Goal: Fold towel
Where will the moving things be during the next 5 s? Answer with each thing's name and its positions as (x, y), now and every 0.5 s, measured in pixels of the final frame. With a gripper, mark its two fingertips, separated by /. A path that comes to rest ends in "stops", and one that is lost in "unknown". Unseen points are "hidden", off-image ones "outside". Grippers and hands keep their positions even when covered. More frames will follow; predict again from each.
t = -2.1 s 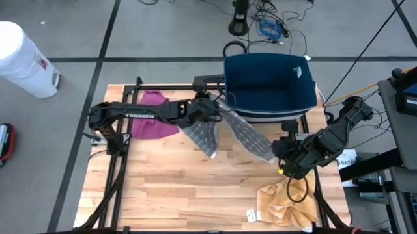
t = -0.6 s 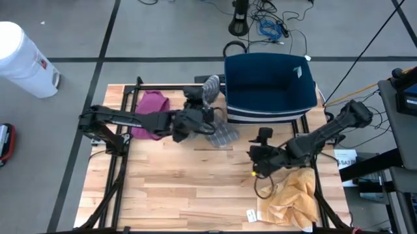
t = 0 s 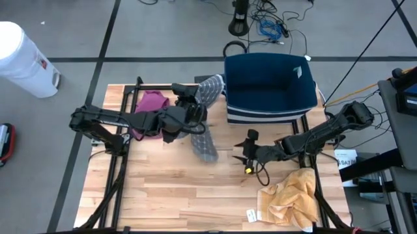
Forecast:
gray checkered towel: (203, 118) (204, 115) (205, 114) (204, 114) (204, 113) (204, 114) (206, 116) (204, 113) (199, 117) (177, 112) (183, 113)
robot's left gripper: (197, 84)/(197, 84) (200, 81)/(200, 81) (200, 81)/(200, 81) (200, 81)/(200, 81) (200, 81)/(200, 81) (199, 82)/(199, 82) (185, 83)/(185, 83) (169, 79)/(169, 79) (168, 87)/(168, 87) (164, 87)/(164, 87) (182, 94)/(182, 94)
robot's right gripper: (232, 156)/(233, 147) (221, 157)/(223, 148) (219, 147)/(224, 136) (213, 148)/(217, 139) (211, 147)/(214, 141) (217, 146)/(217, 146) (245, 132)/(245, 132) (264, 119)/(264, 119) (262, 135)/(262, 135) (267, 144)/(267, 144) (246, 150)/(246, 144)

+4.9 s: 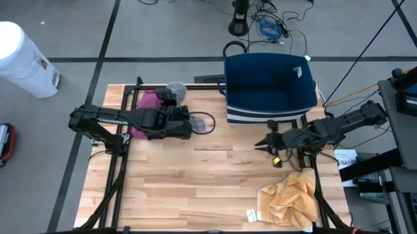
gray checkered towel: (180, 112) (192, 120) (204, 128) (204, 128) (204, 128) (204, 129) (203, 131) (200, 132) (197, 136) (195, 139) (195, 140)
robot's left gripper: (176, 94)/(176, 94) (197, 96)/(197, 96) (200, 97)/(200, 97) (203, 99)/(203, 99) (204, 99)/(204, 99) (208, 103)/(208, 103) (209, 104)/(209, 104) (206, 107)/(206, 107) (187, 108)/(187, 108) (185, 110)/(185, 110) (186, 111)/(186, 111)
robot's right gripper: (253, 149)/(252, 146) (218, 144)/(221, 133) (208, 140)/(211, 131) (203, 133)/(207, 125) (202, 135)/(206, 127) (205, 127)/(210, 121) (204, 128)/(211, 121) (204, 124)/(210, 117) (214, 131)/(218, 125) (216, 157)/(219, 150) (215, 153)/(218, 146)

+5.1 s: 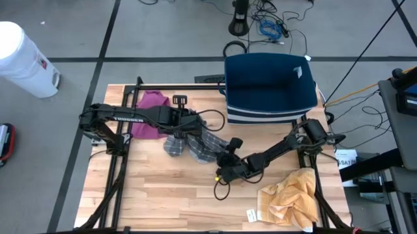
gray checkered towel: (195, 140) (195, 140) (204, 126) (206, 129) (209, 135) (215, 140) (222, 149) (228, 156) (227, 158) (227, 160) (225, 160)
robot's left gripper: (186, 112)/(186, 112) (185, 112)/(185, 112) (175, 97)/(175, 97) (172, 98)/(172, 98) (182, 119)/(182, 119) (193, 127)/(193, 127) (196, 155)/(196, 155) (207, 163)/(207, 163) (207, 164)/(205, 167) (210, 168)/(208, 172) (209, 171)/(206, 176)
robot's right gripper: (215, 151)/(219, 145) (221, 144)/(221, 144) (240, 119)/(240, 119) (263, 121)/(263, 121) (262, 128)/(262, 128) (272, 134)/(272, 134) (274, 169)/(274, 169) (276, 184)/(276, 178) (275, 189)/(274, 176) (255, 172)/(255, 158) (249, 170)/(249, 157)

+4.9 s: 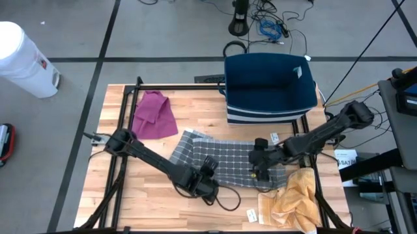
gray checkered towel: (226, 161) (220, 159) (220, 161) (226, 158) (232, 157) (228, 157) (226, 157) (225, 157) (225, 157) (220, 157) (210, 157)
robot's left gripper: (212, 171)/(209, 176) (193, 160)/(191, 165) (197, 162)/(195, 167) (185, 153)/(184, 158) (184, 153)/(183, 158) (164, 158)/(165, 163) (182, 143)/(182, 148) (185, 139)/(185, 143) (186, 141)/(186, 146) (168, 147)/(169, 152) (172, 144)/(173, 149)
robot's right gripper: (249, 170)/(249, 156) (249, 172)/(249, 159) (253, 172)/(253, 160) (263, 168)/(263, 155) (265, 166)/(265, 154) (268, 166)/(267, 153) (267, 165)/(267, 153) (265, 165)/(265, 153) (264, 165)/(264, 152) stops

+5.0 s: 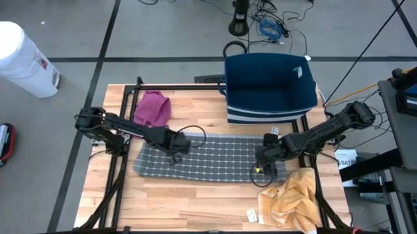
robot's left gripper: (172, 144)/(173, 149) (197, 149)/(197, 154) (209, 150)/(210, 155) (210, 149)/(211, 154) (211, 148)/(212, 153) (212, 148)/(213, 153) (220, 148)/(221, 152) (238, 145)/(239, 150) (231, 147)/(232, 152) (223, 156)/(223, 160) (233, 158)/(233, 163)
robot's right gripper: (262, 164)/(262, 151) (264, 173)/(263, 159) (278, 181)/(277, 168) (282, 182)/(282, 168) (281, 175)/(281, 171) (282, 161)/(282, 161) (276, 150)/(276, 150) (275, 149)/(275, 149) (277, 151)/(277, 151) (279, 154)/(279, 154) (278, 156)/(278, 156)

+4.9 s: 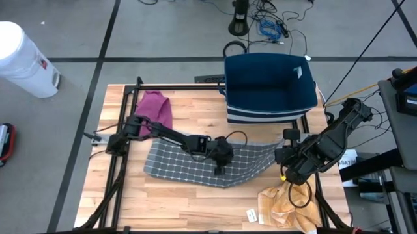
robot's left gripper: (230, 158)/(230, 163) (243, 151)/(243, 156) (248, 153)/(247, 158) (251, 153)/(251, 159) (246, 145)/(249, 155) (245, 139)/(250, 149) (241, 139)/(246, 148) (242, 138)/(245, 144) (239, 152)/(239, 152) (228, 165)/(228, 165) (223, 171)/(223, 171)
robot's right gripper: (278, 156)/(278, 156) (277, 155)/(277, 155) (276, 153)/(276, 153) (260, 148)/(260, 148) (250, 143)/(250, 143) (248, 142)/(248, 142) (241, 141)/(241, 141) (245, 142)/(245, 142) (246, 151)/(246, 145) (248, 152)/(247, 139) (243, 155)/(241, 144)

